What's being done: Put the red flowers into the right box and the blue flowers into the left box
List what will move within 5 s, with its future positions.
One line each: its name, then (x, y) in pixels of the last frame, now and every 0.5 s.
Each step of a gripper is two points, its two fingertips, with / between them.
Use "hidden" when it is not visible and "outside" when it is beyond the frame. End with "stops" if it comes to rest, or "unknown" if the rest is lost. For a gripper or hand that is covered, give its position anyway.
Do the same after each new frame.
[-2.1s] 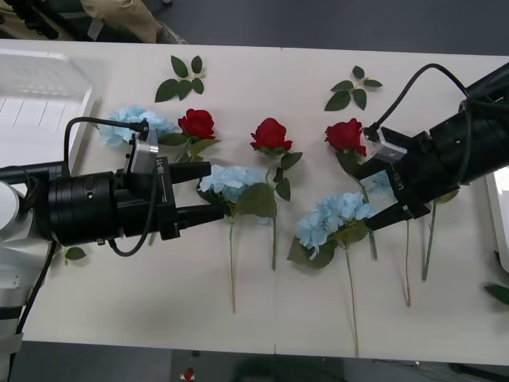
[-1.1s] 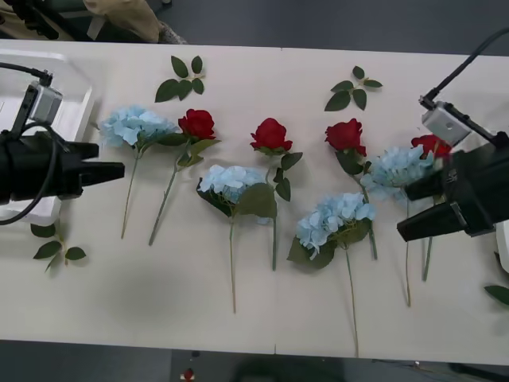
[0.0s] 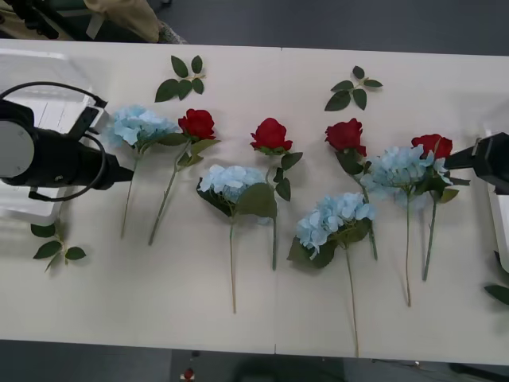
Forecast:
blue hydrangea: (137, 146) (137, 146) (138, 146) (139, 146) (126, 139) (67, 104) (16, 72) hidden (2, 183) stops
blue hydrangea: (406, 193) (406, 193) (406, 193) (405, 192) (403, 191) (403, 191) (408, 189) (425, 187) (439, 190) (428, 192) (417, 193)
red rose: (434, 183) (434, 183) (434, 183) (434, 183) (434, 183) (433, 183) (433, 183) (447, 174) (461, 163) (445, 167) (425, 173)
robot's left gripper: (130, 174)/(101, 163) (141, 180)/(113, 168) (149, 179)/(127, 170) (137, 175)/(136, 175) (125, 169)/(124, 169) (58, 131)/(58, 131) outside outside outside outside (94, 138)/(72, 112)
robot's right gripper: (451, 164)/(496, 187) (453, 172)/(500, 192) (437, 180)/(481, 197) (416, 188)/(459, 201) (415, 191)/(456, 203) (412, 187)/(446, 196) (429, 191)/(429, 191) (445, 184)/(446, 185) (456, 173)/(457, 173) (456, 165)/(457, 165) (446, 156)/(473, 165)

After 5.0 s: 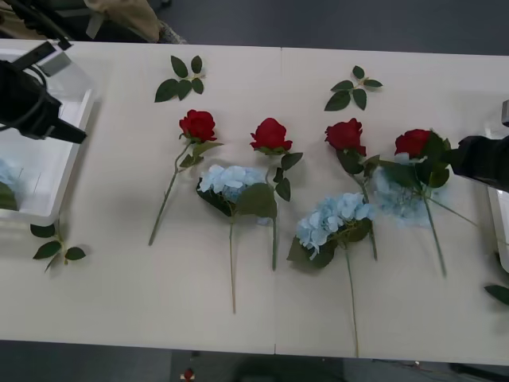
red rose: (188, 155) (188, 155) (188, 155) (192, 158) (196, 160) (200, 163) (168, 109) (254, 78) (339, 51) (396, 66) (400, 60)
blue hydrangea: (416, 193) (434, 191) (437, 189) (437, 189) (437, 189) (437, 189) (437, 191) (436, 193) (435, 196) (437, 199) (444, 197)
red rose: (425, 174) (435, 170) (437, 171) (437, 171) (437, 171) (437, 171) (437, 171) (435, 171) (432, 171) (433, 172) (439, 168)
robot's left gripper: (85, 137)/(64, 109) (158, 175)/(139, 148) (178, 189)/(160, 158) (187, 201)/(169, 171) (181, 189)/(173, 176) (177, 179)/(177, 179) (151, 140)/(151, 140) (233, 95)/(233, 95) (317, 91)/(317, 91) (369, 120)/(368, 120) (370, 114)/(370, 114)
robot's right gripper: (447, 156)/(471, 165) (445, 148)/(482, 164) (485, 151)/outside (487, 139)/outside (470, 143)/outside (446, 145)/(487, 146) (440, 154)/(481, 150) (432, 161)/(472, 156) (422, 163)/(461, 156) (424, 165)/(440, 161) (436, 162)/(437, 162)

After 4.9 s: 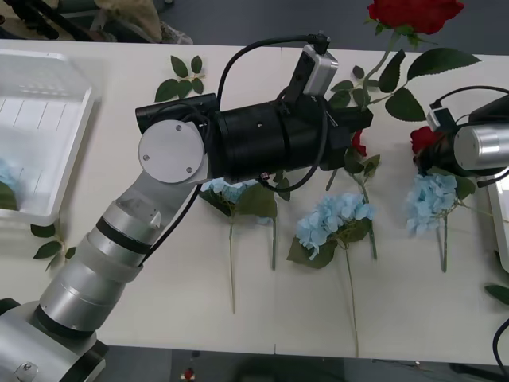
blue hydrangea: (441, 199) (458, 189) (474, 189) (466, 197) (422, 175) stops
red rose: (436, 171) (449, 155) (472, 147) (462, 148) (411, 157) stops
robot's right gripper: (433, 162)/(434, 162) (446, 146)/(447, 146) (465, 139)/(466, 139) (456, 142)/(463, 142) (430, 138)/(469, 137) (435, 128)/(467, 115) (463, 155)/(485, 125) (439, 188)/(454, 152) (385, 185)/(394, 159) (356, 176)/(362, 146) (323, 176)/(331, 146)

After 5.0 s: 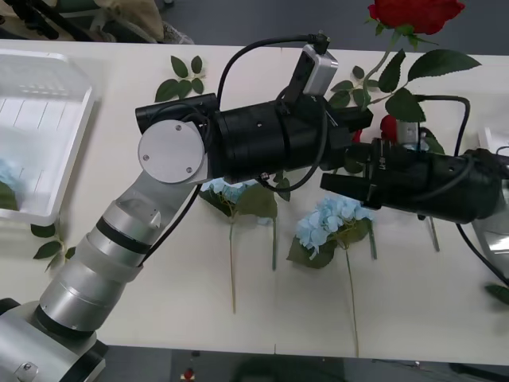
red rose: (400, 60) (396, 58) (395, 58) (393, 62) (454, 67) (498, 55) hidden hidden hidden hidden hidden
blue hydrangea: (236, 209) (236, 209) (236, 209) (236, 209) (236, 209) (236, 209) (236, 209) (236, 209) (241, 209) (217, 185) (193, 160)
red rose: (274, 171) (274, 171) (274, 171) (274, 171) (274, 171) (274, 171) (274, 171) (274, 171) (278, 171) (283, 174) (289, 176)
robot's left gripper: (370, 114)/(370, 114) (370, 114)/(370, 114) (372, 123)/(357, 106) (379, 136)/(345, 97) (377, 134)/(343, 97) (276, 122)/(254, 97) (207, 216)/(182, 196) (243, 239)/(214, 216) (255, 235)/(233, 216) (244, 225)/(244, 225) (219, 210)/(219, 210)
robot's right gripper: (323, 176)/(331, 146) (307, 160)/(309, 154) (309, 157)/(309, 156) (311, 158)/(311, 157) (376, 165)/(376, 164) (469, 167)/(469, 167) outside outside outside outside outside

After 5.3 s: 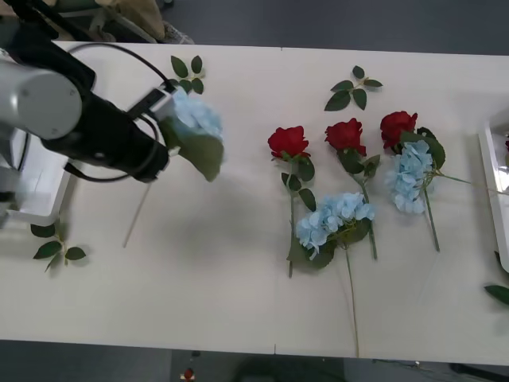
blue hydrangea: (179, 145) (110, 148) (42, 152) (27, 146) (32, 142) stops
blue hydrangea: (422, 175) (422, 175) (422, 175) (422, 175) (423, 175) (426, 168) (440, 137) (449, 108) (464, 86) (411, 70) (361, 53)
robot's left gripper: (160, 161)/(159, 161) outside outside outside (42, 121)/(16, 110) (186, 153)/(164, 141) (264, 171)/(236, 154) (296, 172)/(267, 157) (275, 152)/(251, 144) (190, 175)/(181, 156) (248, 150)/(233, 132)
robot's right gripper: outside (487, 192)/(507, 156) (457, 183)/(474, 148) (452, 188)/(466, 154) (460, 190)/(469, 169) (465, 180)/(465, 180) (472, 170)/(472, 169) (461, 149)/(461, 148) (460, 135)/(460, 134) (390, 127)/(390, 127) (331, 104)/(331, 104)

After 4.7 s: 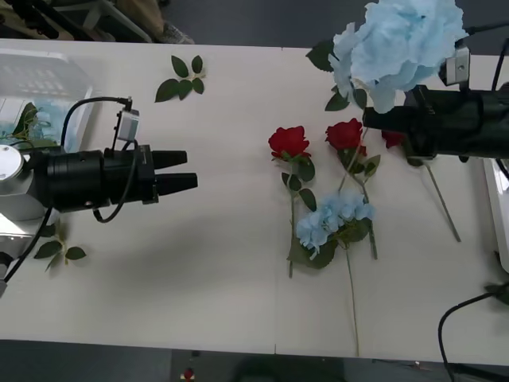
blue hydrangea: (390, 64) (341, 46) (332, 45) (330, 39) (262, 30) (104, 35) (7, 78) (4, 133) (10, 146) (22, 156) (29, 166)
robot's left gripper: (196, 178)/(188, 157) (284, 141)/(265, 121) (322, 151)/(309, 138) (316, 144)/(316, 144) (282, 130)/(282, 130) (81, 142)/(81, 142) outside outside outside outside outside/(19, 120)
robot's right gripper: (364, 114)/(364, 114) (320, 96)/(320, 96) (311, 96)/(311, 96) (311, 93)/(311, 93) (306, 102)/(306, 77) (306, 121)/(306, 89) (361, 150)/(363, 118) (398, 152)/(422, 143) (428, 151)/(465, 139) (432, 150)/(472, 139) (422, 153)/(460, 141)

